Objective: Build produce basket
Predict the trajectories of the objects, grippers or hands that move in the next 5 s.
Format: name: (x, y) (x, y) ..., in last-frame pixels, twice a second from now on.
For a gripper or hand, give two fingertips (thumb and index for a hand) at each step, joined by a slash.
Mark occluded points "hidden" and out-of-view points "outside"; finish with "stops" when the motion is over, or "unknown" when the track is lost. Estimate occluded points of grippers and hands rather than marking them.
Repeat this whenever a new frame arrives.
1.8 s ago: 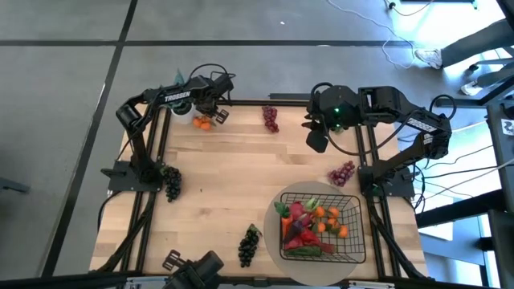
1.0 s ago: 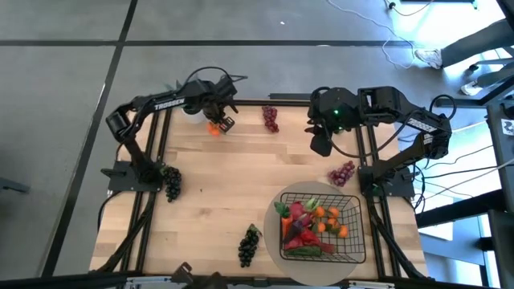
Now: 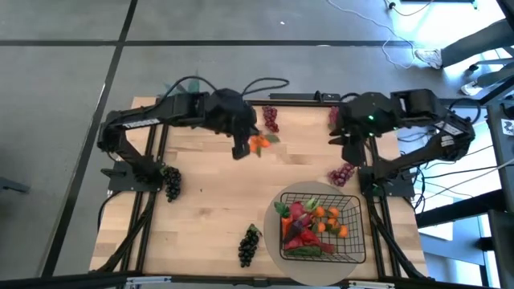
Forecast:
cluster of small oranges: (261, 143) (292, 185) (306, 231) (319, 240) (321, 226) (321, 228) (325, 234) stops
robot's left gripper: (259, 133)/(259, 133) (291, 174)/(291, 174) (309, 220)/(309, 220) (321, 231)/(321, 231) (323, 219)/(323, 219) (323, 216)/(322, 217) (323, 207)/(323, 212) (299, 181)/(299, 186) (263, 153)/(266, 156) (257, 123)/(260, 125) (262, 115)/(264, 117)
robot's right gripper: (329, 143)/(330, 137) (332, 167)/(331, 160) (334, 180)/(332, 173) (334, 180)/(332, 173) (334, 180)/(332, 173) (334, 180)/(332, 174) (334, 181)/(332, 174) (338, 181)/(336, 174) (330, 157)/(331, 150) (319, 134)/(321, 129) (308, 124)/(311, 120)

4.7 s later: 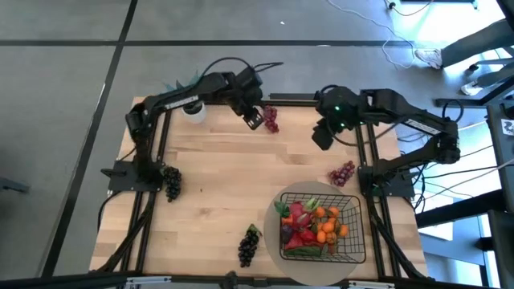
robot's left gripper: (254, 115)/(257, 117) (266, 117)/(267, 120) (268, 109)/(269, 112) (268, 112)/(269, 115) (268, 109)/(269, 112) (267, 110)/(269, 112) (269, 111)/(270, 113) (269, 112)/(270, 114) (269, 113)/(270, 114) (267, 116)/(267, 116) (265, 119)/(265, 119)
robot's right gripper: (314, 129)/(317, 125) (308, 121)/(312, 117) stops

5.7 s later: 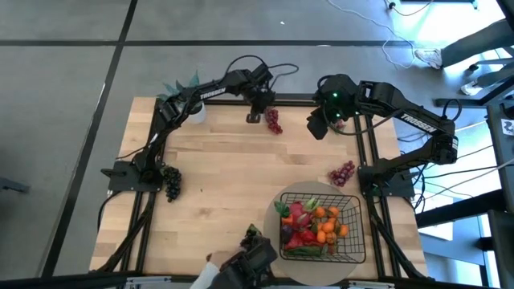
human hand: (236, 260)/(243, 250) (243, 253)/(251, 245) (241, 254)/(248, 246) (241, 257)/(249, 249) (240, 259)/(248, 251) (240, 258)/(248, 250) (239, 258)/(248, 249) (240, 256)/(249, 247) (240, 253)/(250, 244) stops

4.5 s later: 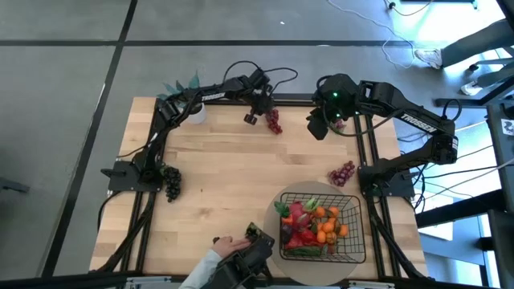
red grape bunch: (273, 120) (273, 120) (273, 120) (273, 120) (271, 118) (276, 113) (286, 129) (302, 153) (320, 180) (328, 206) (328, 212)
human hand: (241, 250)/(251, 242) (242, 250)/(251, 242) (242, 251)/(252, 243) (242, 253)/(250, 245) (245, 257)/(253, 249) (255, 272)/(263, 266) (260, 287)/(268, 284) outside outside outside outside
robot's left gripper: (269, 109)/(268, 112) (270, 111)/(268, 113) (271, 110)/(269, 113) (269, 111)/(269, 111) (270, 107)/(270, 107) (282, 97)/(282, 97) (293, 113)/(293, 113) (308, 148)/(308, 148) (330, 171)/(330, 171) (340, 196)/(340, 196) (337, 209)/(337, 209)
robot's right gripper: (308, 119)/(311, 114) (308, 119)/(311, 114) (308, 119)/(311, 114) (308, 118)/(311, 114) (308, 119)/(311, 114) (320, 116)/(323, 111) (332, 120)/(334, 115) (341, 121)/(344, 116) (343, 121)/(345, 116) (347, 143)/(347, 137) (352, 153)/(351, 148)

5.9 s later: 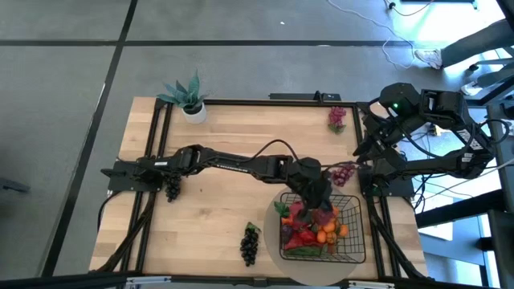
robot's left gripper: (333, 211)/(333, 211) (337, 191)/(336, 196) (312, 176)/(313, 180) (283, 153)/(286, 157) (268, 142)/(271, 146) (262, 132)/(264, 136) stops
robot's right gripper: (356, 161)/(354, 156) (356, 161)/(354, 156) (358, 153)/(357, 148) (344, 144)/(346, 139) (343, 152)/(344, 148) (342, 166)/(343, 162) (337, 166)/(340, 163) (341, 172)/(345, 169) (336, 171)/(340, 168) stops

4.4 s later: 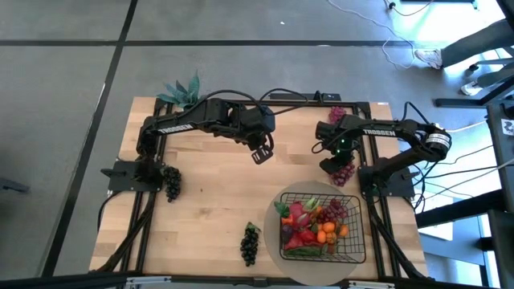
purple-red grape bunch: (341, 173) (342, 173) (337, 166) hidden hidden (344, 216) (353, 239) (351, 248) (349, 249) stops
robot's left gripper: (262, 135)/(264, 139) (262, 135)/(264, 139) (262, 135)/(264, 139) (263, 135)/(264, 139) (261, 138)/(261, 143) (257, 157)/(256, 162) (254, 175)/(253, 180) (251, 183)/(250, 188) stops
robot's right gripper: (338, 172)/(342, 169) (340, 170)/(340, 170) (337, 162)/(337, 162) (329, 154)/(329, 154) (332, 174)/(332, 174) (350, 209)/(350, 209) (356, 233)/(356, 233) (353, 239)/(353, 239) (352, 247)/(352, 247) stops

